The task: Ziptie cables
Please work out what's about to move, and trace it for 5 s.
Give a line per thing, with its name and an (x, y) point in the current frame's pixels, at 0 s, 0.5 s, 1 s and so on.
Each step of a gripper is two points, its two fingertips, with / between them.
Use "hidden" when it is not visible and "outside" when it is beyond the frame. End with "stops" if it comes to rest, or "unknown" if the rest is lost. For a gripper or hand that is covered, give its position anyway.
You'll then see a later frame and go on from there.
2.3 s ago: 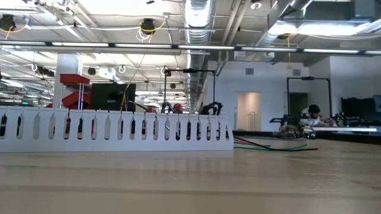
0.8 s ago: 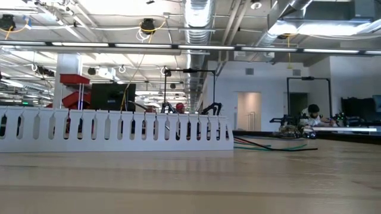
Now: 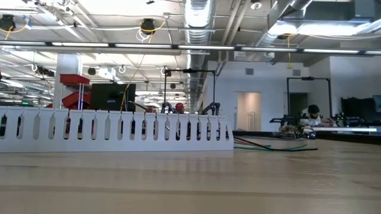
white duct cover strip: hidden hidden hidden hidden (297, 19) (286, 49) (284, 59) (287, 56) (290, 54) stops
left gripper: outside outside outside outside (146, 43)/(151, 37) (142, 62)/(147, 55) (150, 76)/(158, 67) (167, 86)/(178, 75) (183, 98)/(196, 86) (195, 117)/(208, 111) (203, 118)/(206, 114)
right gripper: outside outside outside outside outside (235, 42)/(221, 61) (239, 41)/(225, 59) (248, 40)/(231, 57) (255, 39)/(237, 56) (257, 40)/(239, 55) (258, 41)/(239, 55)

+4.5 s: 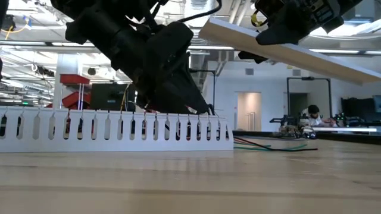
white slotted cable duct: (113, 130) (114, 130) (116, 125) (115, 125) (113, 129) (112, 131) (110, 131) (105, 130) (100, 130) stops
white duct cover strip: (292, 54) (292, 55) (296, 66) (302, 92) (308, 110) (307, 111) (303, 111) (299, 114) (295, 118) (289, 102) (284, 92)
bundle of black, red and green cables: (173, 137) (173, 137) (177, 131) (176, 131) (171, 135) (170, 136) (166, 136) (159, 136) (152, 136) stops
left gripper: (195, 117)/(208, 111) (203, 118)/(206, 114) (213, 124)/(208, 119) (212, 128)/(206, 124) (206, 134)/(201, 129) (205, 135)/(200, 130) (204, 135)/(199, 130) (201, 136)/(196, 131) (198, 137)/(193, 132) (200, 142)/(195, 136) (202, 141)/(197, 135)
right gripper: (257, 40)/(239, 55) (258, 41)/(239, 55) (265, 56)/(245, 68) (270, 92)/(255, 99) (282, 118)/(265, 121) (287, 119)/(265, 121) (278, 118)/(257, 120) (268, 122)/(248, 123) (257, 126)/(238, 126) (243, 103)/(230, 107) (248, 87)/(230, 95)

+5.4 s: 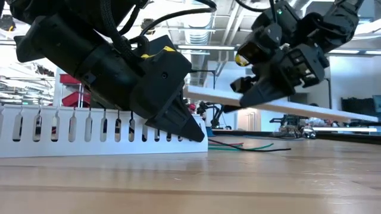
white duct cover strip: (279, 105) (271, 104) (267, 107) (266, 112) (265, 117) (265, 117) (265, 116) (262, 120) (260, 124) (258, 126) (255, 127)
right gripper: (241, 105)/(224, 109) (240, 105)/(219, 108) (239, 109)/(217, 111) (239, 115)/(217, 117) (238, 121)/(217, 123) (240, 121)/(217, 122) (240, 120)/(217, 122) (238, 125)/(215, 126) (236, 130)/(213, 129) (233, 133)/(212, 131) (229, 136)/(211, 132)

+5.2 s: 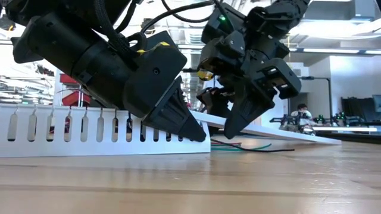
right gripper: (227, 137)/(211, 132) (220, 134)/(207, 128) (229, 138)/(211, 132) (227, 134)/(210, 127) (225, 121)/(207, 117) (221, 103)/(205, 101) (212, 86)/(202, 81) (203, 68)/(200, 62) (202, 77)/(199, 72) (201, 86)/(198, 83) (196, 97)/(193, 95)

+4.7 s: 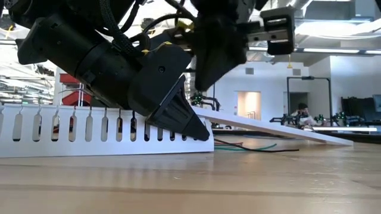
white duct cover strip: (259, 125) (260, 125) (261, 126) (266, 124) (271, 122) (277, 119) (281, 118) (282, 118) (277, 119) (269, 120) (270, 121)
bundle of black, red and green cables: (157, 137) (158, 137) (158, 137) (160, 137) (164, 136) (168, 136) (170, 136) (170, 136) (168, 135) (164, 136) (164, 136)
left gripper: (207, 139)/(202, 133) (208, 139)/(203, 133) (208, 139)/(203, 133) (210, 137)/(204, 132) (213, 135)/(207, 130) (216, 133)/(209, 129) (217, 133)/(210, 128) (217, 133)/(210, 128) (214, 137)/(208, 132) (212, 140)/(207, 135) (211, 139)/(205, 133)
right gripper: (200, 90)/(197, 87) (194, 102)/(191, 100) (190, 108)/(187, 106) (190, 109)/(186, 107) (191, 109)/(187, 107) (192, 109)/(188, 107) (193, 109)/(189, 107) (194, 108)/(190, 106) (192, 109)/(188, 107) (185, 107)/(182, 105) (182, 90)/(179, 87)

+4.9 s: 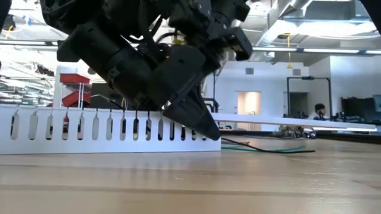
white slotted cable duct: (107, 131) (100, 130) stops
white duct cover strip: (274, 121) (256, 120) (255, 120) (255, 120) (258, 120) (259, 120) (257, 120) (251, 120) stops
bundle of black, red and green cables: (167, 136) (152, 135) stops
left gripper: (218, 139)/(211, 133) (183, 141)/(181, 134) (166, 129)/(172, 122) (148, 117)/(164, 110) (146, 117)/(156, 110) (161, 131)/(160, 125) (164, 133)/(162, 128) (161, 132)/(160, 127) (161, 131)/(160, 127) (164, 131)/(162, 127) (167, 131)/(164, 127)
right gripper: (180, 92)/(177, 90) (186, 81)/(183, 78) (186, 81)/(183, 78) (185, 81)/(182, 78) (184, 81)/(181, 78) (186, 82)/(183, 79) (190, 80)/(187, 76) (192, 77)/(188, 71) (186, 71)/(182, 65) (188, 85)/(184, 80) (190, 99)/(185, 96)

